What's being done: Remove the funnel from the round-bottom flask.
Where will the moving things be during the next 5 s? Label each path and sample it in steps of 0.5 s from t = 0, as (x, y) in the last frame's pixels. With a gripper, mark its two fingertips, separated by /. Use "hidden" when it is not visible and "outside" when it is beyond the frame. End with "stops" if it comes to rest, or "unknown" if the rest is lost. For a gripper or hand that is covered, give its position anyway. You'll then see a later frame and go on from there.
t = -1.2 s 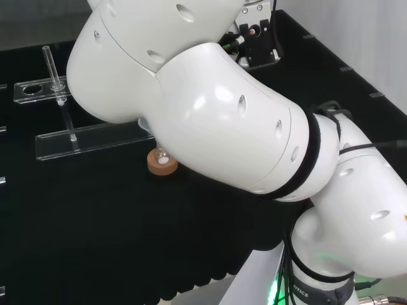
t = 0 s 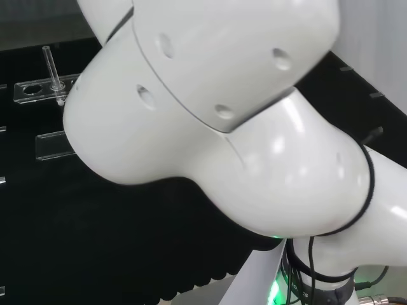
robot gripper: (167, 104)/(159, 75) (157, 106)/(160, 79) (148, 107)/(161, 82) (143, 111)/(162, 89) (142, 117)/(164, 96) (141, 122)/(165, 104) (141, 130)/(166, 115) (144, 132)/(164, 121) (145, 127)/(161, 118) (142, 115)/(159, 106) (139, 102)/(155, 93)

